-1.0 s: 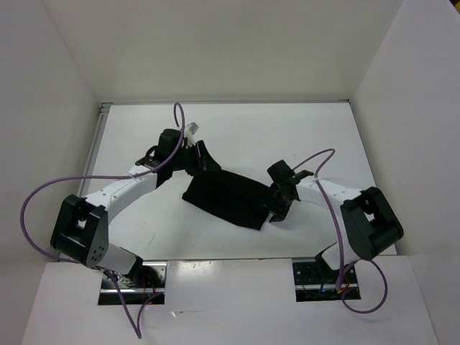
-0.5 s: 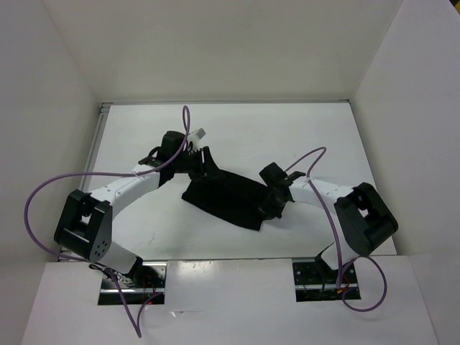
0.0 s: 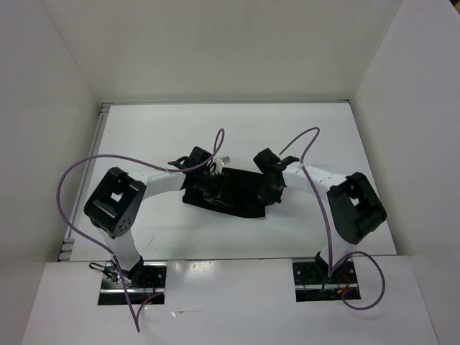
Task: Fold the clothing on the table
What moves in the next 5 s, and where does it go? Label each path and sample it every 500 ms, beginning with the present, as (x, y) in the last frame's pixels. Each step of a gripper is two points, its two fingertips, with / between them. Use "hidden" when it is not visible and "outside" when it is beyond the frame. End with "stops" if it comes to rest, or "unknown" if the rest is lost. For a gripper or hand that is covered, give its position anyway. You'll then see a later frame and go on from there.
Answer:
black cloth: (230, 192) (230, 191) (229, 191) (227, 190) (225, 189) (222, 189) (218, 189) (217, 189) (216, 188) stops
robot's left gripper: (231, 206)/(234, 206) (231, 204)/(231, 204) (229, 208)/(229, 208) (241, 208)/(241, 208) (204, 173)/(204, 173) (190, 192)/(190, 192) (195, 191)/(195, 191) (194, 194)/(194, 194) (181, 178)/(182, 177) (213, 175)/(213, 175) (200, 200)/(200, 200)
robot's right gripper: (264, 204)/(264, 204) (265, 203)/(265, 203) (262, 199)/(262, 199) (250, 183)/(250, 183) (252, 181)/(252, 181) (243, 183)/(243, 183) (219, 184)/(219, 184) (205, 181)/(205, 181) (190, 179)/(195, 181) (245, 146)/(245, 146) (259, 164)/(259, 164)

